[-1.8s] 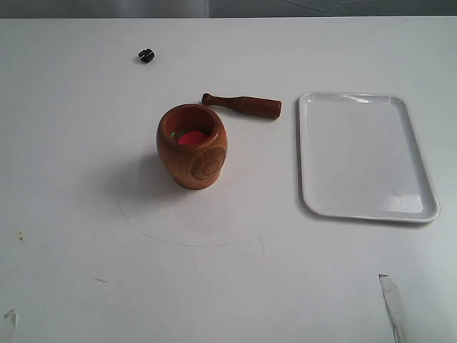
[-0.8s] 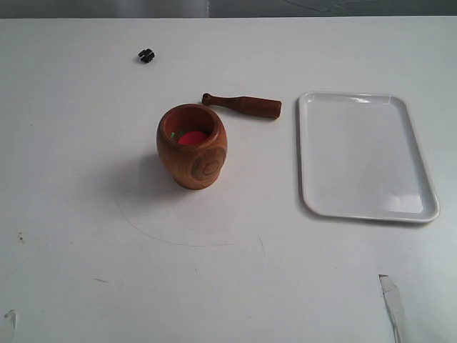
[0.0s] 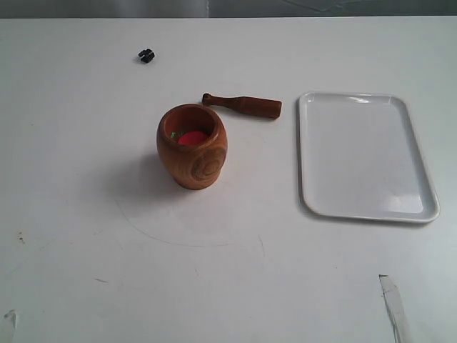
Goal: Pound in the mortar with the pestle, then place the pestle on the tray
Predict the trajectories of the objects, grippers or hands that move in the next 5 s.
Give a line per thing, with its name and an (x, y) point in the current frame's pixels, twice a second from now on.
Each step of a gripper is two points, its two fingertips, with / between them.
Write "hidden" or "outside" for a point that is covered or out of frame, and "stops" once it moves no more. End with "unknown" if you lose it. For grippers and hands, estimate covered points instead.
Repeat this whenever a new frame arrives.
brown wooden pestle: (244, 106) (244, 106) (244, 106) (244, 106) (244, 106) (244, 106) (244, 106) (244, 106) (242, 96) (240, 63) (238, 24)
robot's right gripper: outside outside outside (323, 72)/(323, 72) (264, 64)/(264, 64) (237, 92)/(240, 70) (211, 105)/(214, 72) (216, 117)/(219, 95) (223, 102)/(224, 91) (202, 37)/(207, 26) outside

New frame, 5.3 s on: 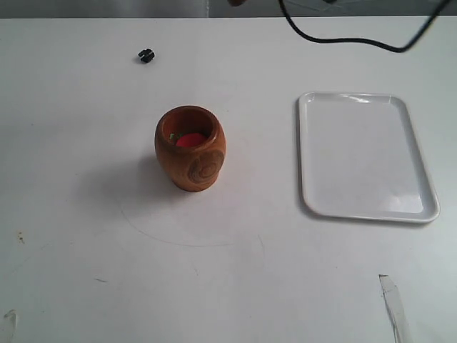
brown wooden pestle: (236, 1) (201, 30) (184, 83) (184, 105) (184, 96) (177, 99) (169, 101) (167, 104) (172, 108) (173, 63) (176, 101)
robot's right gripper: outside outside (165, 79)/(174, 66) (175, 91)/(184, 78) (172, 83)/(182, 72) (163, 45)/(173, 32) (151, 107)/(160, 96) (139, 15)/outside (158, 104)/(168, 93) (152, 2)/outside (159, 104)/(169, 93)

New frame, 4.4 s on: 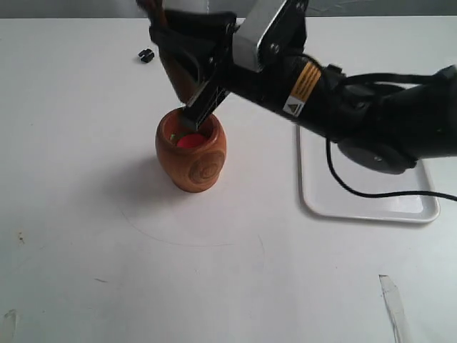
brown wooden pestle: (172, 51) (176, 111) (174, 64) (266, 60) (354, 60) (380, 125) (386, 145) (380, 152) (390, 148) (409, 144) (408, 144)
robot's right gripper: (151, 27)/(164, 13) (161, 100)/(171, 89) (154, 40)/(166, 27) outside (340, 20)/(358, 14) (356, 127)/(370, 126) (364, 122)/(378, 120) (346, 123)/(382, 119) (385, 42)/(394, 41) outside outside

